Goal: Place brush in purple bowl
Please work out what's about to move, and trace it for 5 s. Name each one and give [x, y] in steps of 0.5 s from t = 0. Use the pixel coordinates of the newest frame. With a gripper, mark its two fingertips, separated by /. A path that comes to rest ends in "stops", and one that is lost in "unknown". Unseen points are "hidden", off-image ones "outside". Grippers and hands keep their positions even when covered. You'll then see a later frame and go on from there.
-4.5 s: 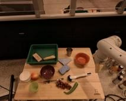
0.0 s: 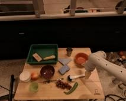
robot's right gripper: [87, 80]/[83, 67] [87, 80]/[83, 68] [87, 79]/[83, 67] [87, 79]/[83, 67] [87, 78]/[83, 67] [88, 78]/[83, 67] [88, 78]/[83, 66] [88, 78]/[83, 67] [86, 81]/[79, 70] [83, 79]/[80, 74] [82, 77]/[81, 76]

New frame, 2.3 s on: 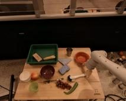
white dish brush with dark bristles: [78, 77] [78, 77] [78, 77] [78, 77] [78, 76] [78, 75] [78, 76] [77, 74] [75, 73] [72, 72] [70, 71]
robot's right gripper: [88, 78]/[83, 67] [88, 78]/[84, 67] [88, 78]/[84, 66] [87, 81]/[81, 69] [84, 80]/[79, 73] [82, 77]/[81, 76] [83, 77]/[82, 76] [84, 74]/[83, 73] [84, 71]/[83, 71] [82, 69]/[82, 68] [80, 67]/[80, 66]

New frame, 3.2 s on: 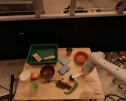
white dish brush with dark bristles: [79, 75] [76, 74] [74, 73] [71, 71] [69, 70] [66, 69] [64, 68] [61, 66] [59, 65] [56, 64] [54, 62]
robot's right gripper: [83, 75]/[83, 75] [84, 72]/[83, 72] [83, 70]/[83, 69] [82, 68]/[81, 67] [79, 66]/[79, 65] [76, 64]/[75, 64] [72, 63]/[72, 62] [68, 62]/[68, 61] [65, 60]/[64, 60] [61, 59]/[60, 59] [57, 60]/[56, 59]

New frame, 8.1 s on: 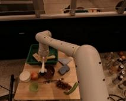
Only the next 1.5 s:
white dish brush with dark bristles: [43, 67] [43, 67] [43, 68] [43, 71]
robot's right gripper: [44, 64]/[43, 64] [44, 64]/[43, 64] [44, 65]/[43, 65] [44, 68]/[44, 68]

